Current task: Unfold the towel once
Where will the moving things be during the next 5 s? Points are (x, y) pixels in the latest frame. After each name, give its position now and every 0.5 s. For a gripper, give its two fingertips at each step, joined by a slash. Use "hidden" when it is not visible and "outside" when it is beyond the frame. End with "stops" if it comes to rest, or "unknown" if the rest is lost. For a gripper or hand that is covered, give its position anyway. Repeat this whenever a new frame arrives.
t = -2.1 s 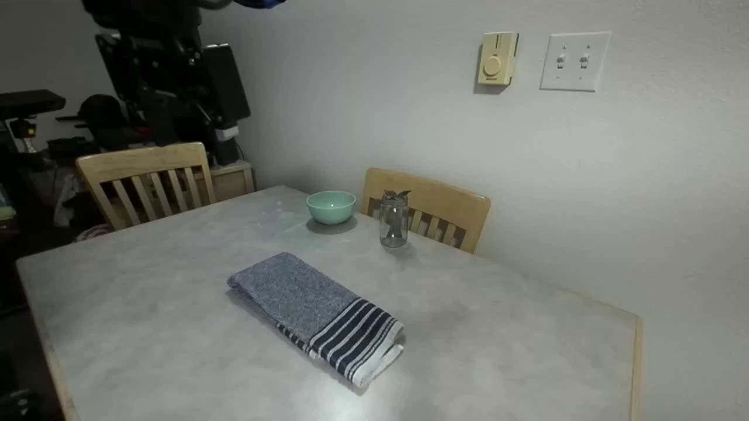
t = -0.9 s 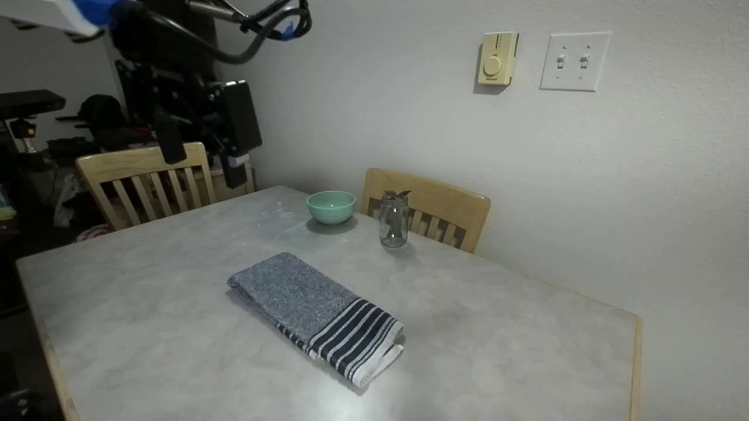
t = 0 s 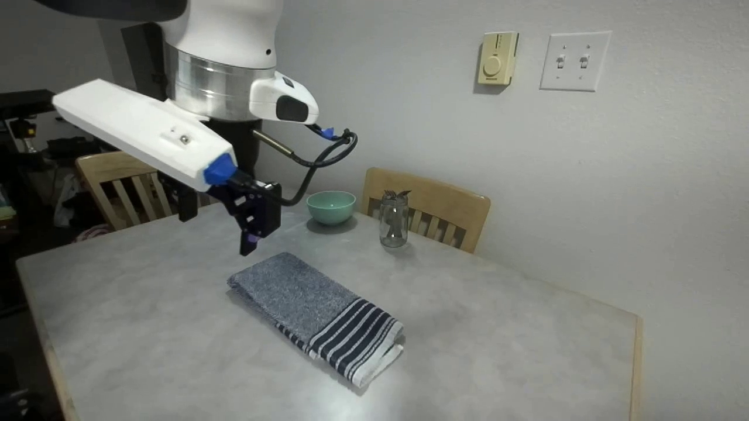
gripper: (248, 250)/(192, 221) (251, 248)/(194, 219) (267, 251)/(205, 226) (282, 281)/(204, 259) stops

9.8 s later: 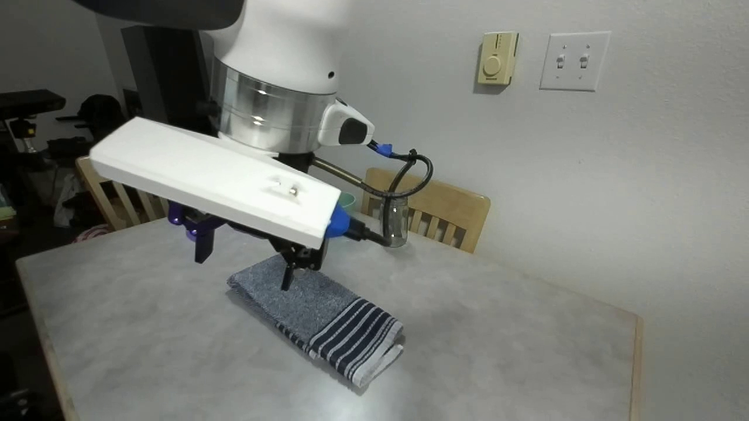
gripper: (286, 285)/(208, 262) (286, 285)/(208, 262) (286, 285)/(208, 262) (286, 285)/(209, 262) (286, 285)/(209, 262) (286, 285)/(209, 262) (286, 285)/(209, 262) (302, 301)/(221, 279) (332, 347)/(253, 328) (336, 331)/(274, 299) (351, 345)/(304, 309)

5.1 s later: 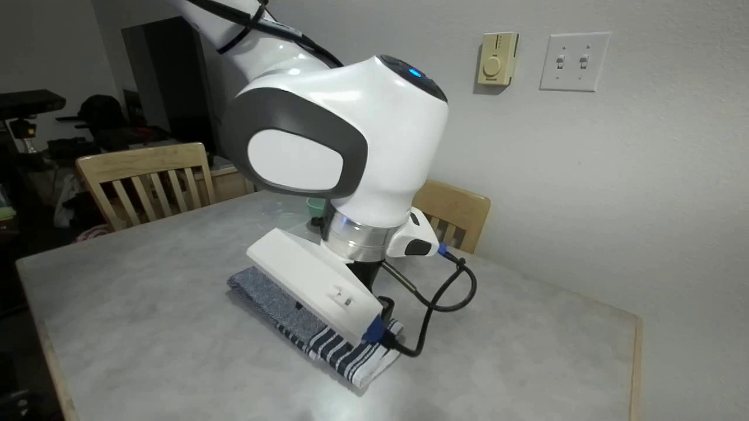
blue striped towel: (318, 317) (318, 317) (318, 317) (318, 317) (318, 317) (318, 316) (316, 314) (311, 308) (305, 302) (304, 298) (304, 295)
gripper: (351, 345)/(304, 309) (365, 345)/(320, 309) (384, 386)/(345, 343) (388, 394)/(353, 348) (384, 384)/(355, 334) (380, 377)/(353, 328) (371, 360)/(346, 318) (364, 352)/(352, 333) (360, 321)/(358, 318) (338, 280)/(335, 277) (313, 242)/(311, 240)

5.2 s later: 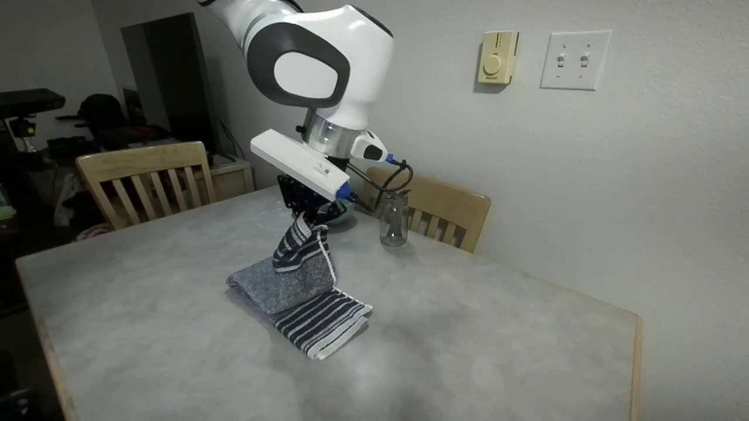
blue striped towel: (303, 294) (299, 288) (295, 283) (291, 278) (287, 279) (283, 279) stops
gripper: (302, 235)/(299, 233) (281, 219)/(278, 218) (269, 209)/(266, 208) (256, 206)/(253, 205) (254, 202)/(252, 201) (244, 202)/(242, 201) (234, 198)/(232, 196) (239, 208)/(225, 201) (255, 210)/(228, 195) (260, 221)/(238, 206) (299, 232)/(282, 220)

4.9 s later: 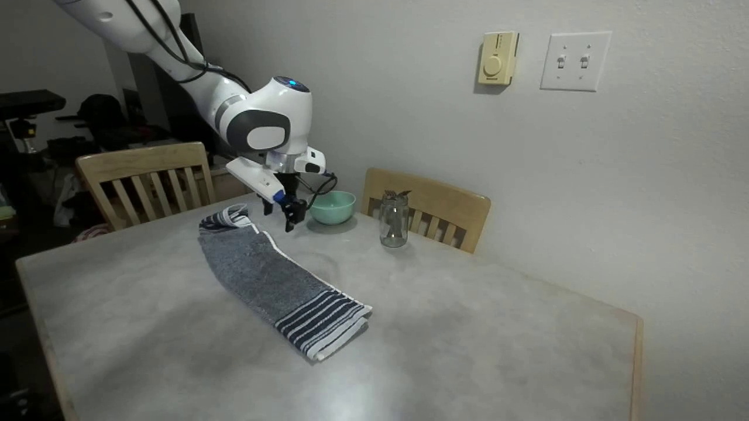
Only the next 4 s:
gripper: (289, 229)/(268, 214) (285, 232)/(278, 226) (248, 221)/(248, 221) (232, 227)/(230, 226) (223, 226)/(223, 226) (224, 219)/(224, 219) (220, 213)/(220, 213) (239, 223)/(230, 216) (271, 206)/(246, 195)

